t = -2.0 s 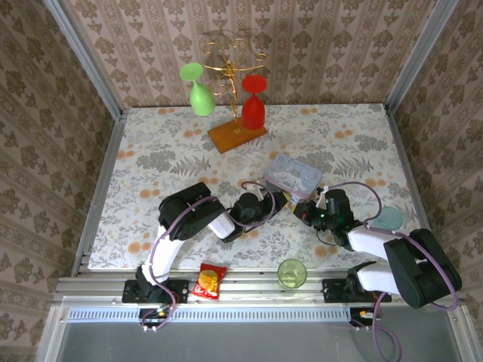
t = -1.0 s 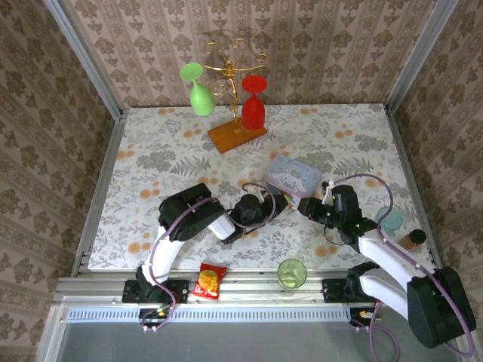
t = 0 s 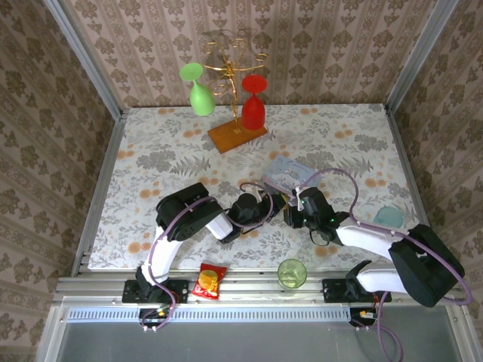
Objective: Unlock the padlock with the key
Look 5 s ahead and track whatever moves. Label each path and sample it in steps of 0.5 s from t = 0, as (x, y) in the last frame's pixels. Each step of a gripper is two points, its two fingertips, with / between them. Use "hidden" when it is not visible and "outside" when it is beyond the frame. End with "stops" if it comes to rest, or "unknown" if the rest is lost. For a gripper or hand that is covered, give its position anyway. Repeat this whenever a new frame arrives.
robot's left gripper: (287, 201)/(288, 199) (285, 200)/(286, 198) (283, 200)/(284, 199) (277, 203)/(280, 199) (272, 205)/(274, 204) (272, 206)/(273, 205) (271, 205)/(273, 204) (263, 202)/(266, 201) (259, 201)/(262, 201) (260, 193)/(263, 193) (255, 181)/(262, 181)
robot's right gripper: (285, 213)/(292, 211) (287, 210)/(289, 209) (284, 212)/(285, 211) (284, 213)/(284, 213) (284, 215)/(284, 215) (282, 210)/(287, 211) (289, 210)/(296, 212) (280, 207)/(292, 206) (272, 210)/(285, 207) (308, 195)/(320, 199) (284, 203)/(298, 203)

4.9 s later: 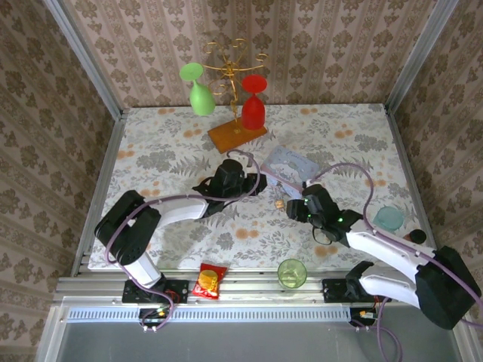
robot's left gripper: (259, 178)/(265, 178) (245, 192)/(252, 192) (243, 195)/(250, 195) (242, 196)/(249, 195) (248, 190)/(255, 190) (274, 199)/(281, 200) (278, 200)/(279, 200) (269, 191)/(270, 191) (266, 178)/(266, 178) (260, 178)/(261, 178) (266, 162)/(269, 163)
robot's right gripper: (291, 204)/(304, 205) (268, 201)/(285, 198) (272, 206)/(284, 203) (281, 207)/(286, 206) (282, 207)/(286, 207) (280, 206)/(283, 207) (286, 205)/(290, 206) (293, 205)/(298, 208) (282, 198)/(288, 201) (282, 192)/(285, 194) (288, 196)/(288, 196)

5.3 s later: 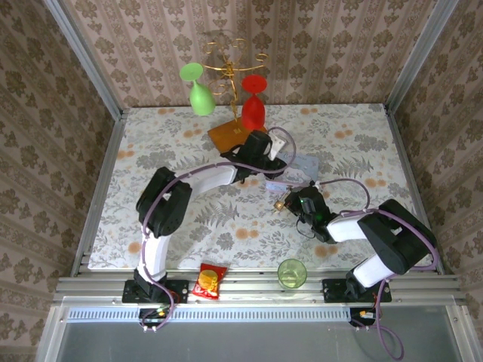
pastel cartoon tin box: (292, 173) (292, 173) (293, 173) (292, 173) (288, 173) (278, 173) (277, 173) (273, 173) (270, 172) stops
brass padlock: (282, 201) (288, 199) (295, 197) (310, 198) (331, 203) (332, 207) (329, 208) (322, 207) (314, 207) stops
small metal key: (275, 211) hidden hidden (299, 201) (320, 207) (328, 216) (326, 219) (323, 218) stops
robot's left gripper: (278, 162)/(284, 166) (280, 169)/(283, 171) (279, 170)/(280, 172) (277, 170)/(278, 171) (273, 169)/(275, 171) (263, 169)/(265, 171) (261, 171)/(264, 172) (259, 171)/(264, 174) (254, 165)/(262, 169) (247, 160)/(259, 166) (178, 168)/(205, 175)
robot's right gripper: (289, 196)/(289, 196) (291, 195)/(291, 195) (297, 194)/(297, 194) (317, 194)/(317, 194) (335, 197)/(335, 197) (337, 203)/(338, 203) (334, 204)/(335, 204) (322, 199)/(323, 199) (312, 201)/(312, 201) (310, 192)/(318, 194) (326, 168)/(354, 170)

